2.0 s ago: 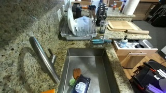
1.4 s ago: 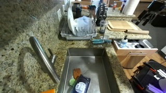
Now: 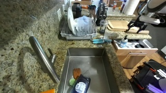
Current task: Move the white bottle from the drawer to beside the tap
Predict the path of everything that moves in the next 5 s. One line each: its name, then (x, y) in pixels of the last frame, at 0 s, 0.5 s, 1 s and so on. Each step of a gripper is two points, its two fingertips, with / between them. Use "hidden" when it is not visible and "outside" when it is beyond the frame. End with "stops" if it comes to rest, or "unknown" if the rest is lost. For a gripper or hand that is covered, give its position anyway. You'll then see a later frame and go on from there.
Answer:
white pump bottle with blue label: (124, 42) (124, 42) (124, 42) (124, 42) (124, 42) (124, 42) (124, 42) (124, 42) (125, 41) (128, 38) (131, 37)
gripper: (136, 33)/(128, 31) (136, 35)/(127, 33) (133, 36)/(125, 33) (132, 37)/(125, 33) (132, 37)/(125, 34) (132, 39)/(124, 36) (131, 40)/(124, 38) (128, 40)/(125, 39) (127, 39)/(125, 39) (130, 32)/(128, 32) (139, 31)/(137, 30)

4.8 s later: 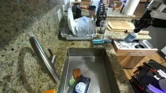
white pump bottle with blue label: (131, 36) (131, 38) (125, 46) (116, 52) (105, 53) (95, 52) (87, 52) (80, 51) (78, 51) stops
gripper: (137, 31)/(135, 31) (138, 32)/(135, 32) (125, 46)/(123, 46) (124, 45)/(123, 46) (106, 48)/(104, 49) (102, 48)/(100, 49) (87, 45)/(85, 46) (82, 47)/(80, 48) (72, 42)/(70, 42) (78, 46)/(75, 47) (80, 45)/(78, 47)

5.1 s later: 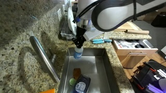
white pump bottle with blue label: (78, 52) (74, 50) (69, 49) (68, 48) (66, 47) (70, 48) (73, 49) (69, 48) (67, 48) (65, 48) (63, 48)
gripper: (80, 46)/(78, 47) (71, 44)/(69, 45) (71, 44)/(69, 45) (67, 41)/(65, 42) (69, 42)/(67, 43) (68, 41)/(66, 42) (73, 44)/(71, 45) (70, 41)/(68, 43) (69, 41)/(66, 43) (64, 42)/(62, 43) (64, 43)/(61, 44)

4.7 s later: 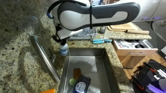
white pump bottle with blue label: (64, 48) (63, 49) (62, 49) (62, 49) (63, 49) (68, 49) (69, 49) (69, 49) (66, 49) (64, 49) (61, 49)
gripper: (64, 43)/(62, 44) (62, 42)/(59, 43) (63, 43)/(60, 44) (63, 43)/(61, 44) (62, 43)/(60, 44) (68, 44)/(65, 45) (69, 42)/(66, 43) (69, 44)/(66, 45) (66, 43)/(63, 43) (64, 45)/(61, 45) (62, 45)/(59, 46)

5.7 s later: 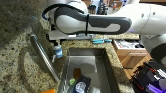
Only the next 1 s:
gripper: (60, 44)/(55, 44) (61, 40)/(49, 41) (66, 37)/(53, 35)

